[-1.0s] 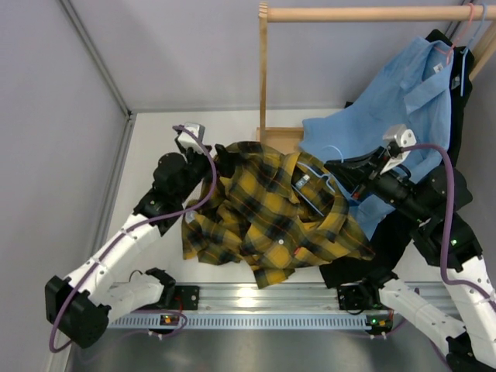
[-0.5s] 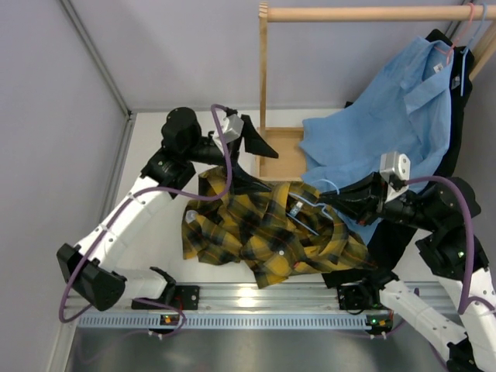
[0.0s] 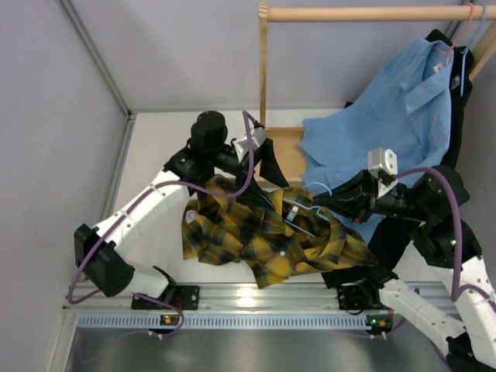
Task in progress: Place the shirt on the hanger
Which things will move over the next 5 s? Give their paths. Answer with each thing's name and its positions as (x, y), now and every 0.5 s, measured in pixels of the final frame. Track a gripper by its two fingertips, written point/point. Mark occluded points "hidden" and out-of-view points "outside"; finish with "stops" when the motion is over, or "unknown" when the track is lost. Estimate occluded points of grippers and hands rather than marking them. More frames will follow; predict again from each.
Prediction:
yellow plaid shirt: (274, 230) (274, 230) (272, 228) (271, 228) (272, 225) (278, 216) (320, 194) (366, 168) (356, 179) (336, 183) (329, 163)
light blue hanger: (305, 212) (305, 205) (301, 203) (301, 201) (303, 198) (316, 182) (376, 135) (428, 81) (386, 89) (349, 79) (350, 39)
robot's left gripper: (289, 188)/(277, 208) (284, 199)/(284, 200) (277, 198)/(277, 199) (277, 195)/(276, 196) (277, 196)/(277, 197) (285, 170)/(275, 199) (185, 114)/(216, 125) (177, 170)/(207, 179) (189, 193)/(215, 204) (185, 193)/(212, 203) (174, 190)/(202, 196)
robot's right gripper: (312, 198)/(312, 197) (311, 187)/(312, 185) (334, 224)/(342, 201) (324, 236)/(327, 218) (321, 223)/(322, 219) (328, 208)/(329, 207) (388, 166)/(390, 165) (467, 91)/(469, 91) (368, 148)/(370, 148) (356, 104)/(358, 104) (344, 55)/(346, 55)

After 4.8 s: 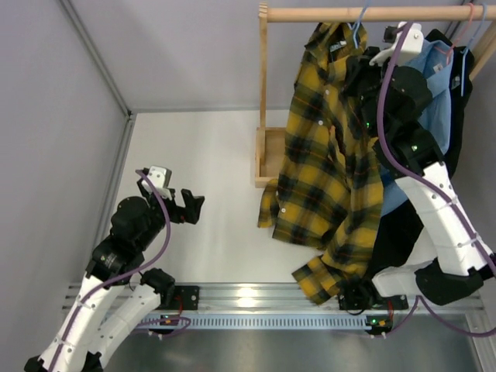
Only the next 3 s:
light blue hanger: (352, 36) (346, 44) (344, 47) stops
robot's left gripper: (175, 190)/(203, 197) (173, 190)/(201, 196) (151, 189)/(179, 185) (142, 191)/(170, 183) (143, 194)/(171, 186) (147, 195)/(175, 189) (148, 196)/(176, 190)
robot's right gripper: (350, 58)/(351, 58) (336, 73)/(338, 73) (320, 84)/(354, 86) (359, 157)/(394, 154) (374, 193)/(412, 192) (380, 196)/(418, 196) (379, 197)/(417, 197)

